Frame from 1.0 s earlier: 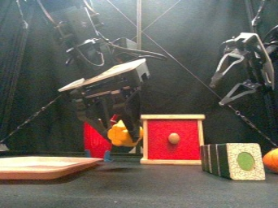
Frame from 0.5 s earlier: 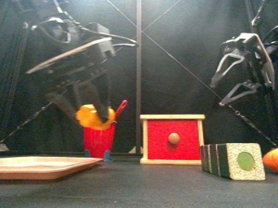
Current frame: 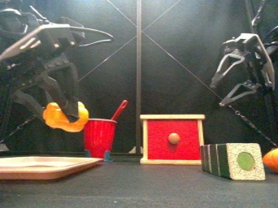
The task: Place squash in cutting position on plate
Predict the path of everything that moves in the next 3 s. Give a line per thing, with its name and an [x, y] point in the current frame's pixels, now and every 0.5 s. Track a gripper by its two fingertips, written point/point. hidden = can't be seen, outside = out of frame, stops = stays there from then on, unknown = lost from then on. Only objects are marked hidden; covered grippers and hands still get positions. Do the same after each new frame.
yellow toy bell pepper: [66, 117] [57, 119] [51, 124] [53, 138] [51, 148] [46, 150] [46, 150]
left gripper: [73, 122]/[50, 123] [56, 124]/[45, 123] [41, 129]/[42, 125] [36, 146]/[46, 138] [29, 160]/[48, 148] [29, 157]/[49, 146] [34, 144]/[53, 137]

